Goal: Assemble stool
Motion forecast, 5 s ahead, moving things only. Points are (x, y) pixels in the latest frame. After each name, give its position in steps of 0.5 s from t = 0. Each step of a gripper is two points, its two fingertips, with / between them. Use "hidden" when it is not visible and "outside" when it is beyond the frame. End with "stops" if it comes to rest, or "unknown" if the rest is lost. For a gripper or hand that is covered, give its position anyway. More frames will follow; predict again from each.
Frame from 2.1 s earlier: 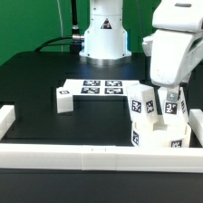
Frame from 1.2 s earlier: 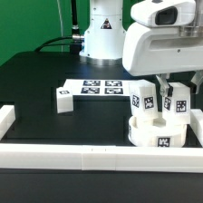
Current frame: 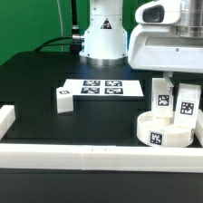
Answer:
round white stool seat: (165, 129) (167, 129) (173, 132) (172, 133) (170, 133) (167, 134) stops
white tagged stool leg: (162, 100) (166, 101) (166, 103) (165, 104) (166, 104) (164, 105) stops
white tagged stool leg: (187, 108) (188, 109) (195, 110) (195, 112) (193, 114) (191, 114) stops
gripper: (179, 95)/(200, 97) (179, 95)/(200, 97) (193, 95)/outside (194, 95)/outside (195, 94)/outside (183, 87)/outside (182, 88)/outside (180, 91)/outside (181, 93)/outside (184, 96)/outside (193, 97)/(195, 87)

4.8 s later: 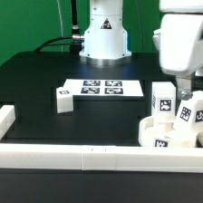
round white stool seat: (167, 134) (167, 134) (167, 134) (166, 133) (165, 132) (167, 130) (169, 128) stops
white tagged stool leg: (164, 105) (164, 105) (163, 104) (162, 104) (163, 103) (170, 101) (178, 99) (181, 100) (186, 101) (190, 103) (195, 105)
white tagged stool leg: (191, 114) (191, 114) (191, 114) (189, 113) (188, 113) (187, 113) (186, 113) (187, 115) (182, 115) (175, 115) (168, 115)
gripper: (186, 97)/(199, 87) (199, 100)/(188, 89) (201, 105)/(181, 93) (197, 107)/(185, 100) (192, 107)/(184, 100) (183, 104)/(186, 96) (179, 104)/(189, 99) (178, 104)/(194, 101) (175, 103)/(194, 103) (169, 103)/(190, 106) (163, 102)/(183, 108)

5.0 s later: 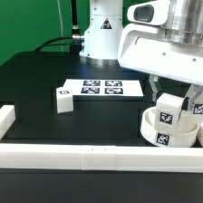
gripper: (163, 102)/(183, 108) (154, 90)/(193, 98) (140, 75)/(181, 81) (128, 77)/(168, 82) (83, 73)/(119, 75) (71, 78)/(105, 79) (51, 81)/(84, 81) (52, 81)/(85, 81) (59, 82)/(91, 79) (67, 84)/(100, 80) (69, 84)/(102, 81)

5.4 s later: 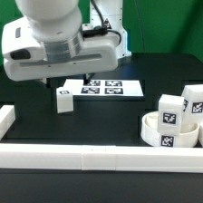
white tagged stool leg: (65, 100) (65, 100) (65, 100) (65, 100) (65, 100) (65, 100) (65, 99) (67, 99) (67, 82) (62, 70) (69, 67)
gripper: (50, 86)/(82, 82) (42, 86)/(74, 83) (39, 87)/(70, 88) (45, 84)/(75, 83) (47, 94)/(77, 93) (51, 103)/(81, 101) (57, 102)/(76, 101) (59, 102)/(73, 101) (59, 88)/(75, 87) (55, 71)/(71, 69) (62, 69)/(80, 67)

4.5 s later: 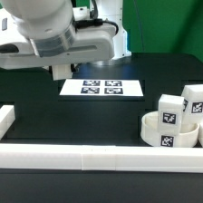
white tagged stool leg: (62, 70) (69, 67) (76, 65) (84, 66) (96, 66) (124, 69) (127, 71) (130, 73) (132, 72) (141, 77) (151, 82)
gripper: (55, 71)/(71, 69) (62, 69)/(80, 67) (65, 65)/(84, 65) (78, 62)/(97, 61) (85, 62)/(104, 61) (119, 64)/(139, 61) (109, 63)/(129, 62) (121, 64)/(142, 62) (125, 66)/(145, 64) (140, 72)/(160, 70) (149, 76)/(168, 74)

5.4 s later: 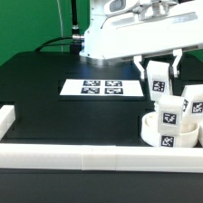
white tagged stool leg: (171, 116) (171, 116) (171, 116) (171, 116) (171, 116) (171, 116) (168, 115) (164, 114) stops
white tagged stool leg: (160, 86) (160, 88) (159, 90) (156, 90) (154, 91) (154, 91) (157, 94) (159, 97) stops
gripper: (150, 80)/(169, 77) (150, 83)/(169, 81) (150, 84)/(168, 82) (150, 84)/(168, 82) (145, 85)/(164, 83) (145, 86)/(164, 84) (148, 89)/(167, 88) (150, 91)/(169, 90) (150, 91)/(169, 90) (141, 93)/(176, 91) (139, 86)/(176, 82)

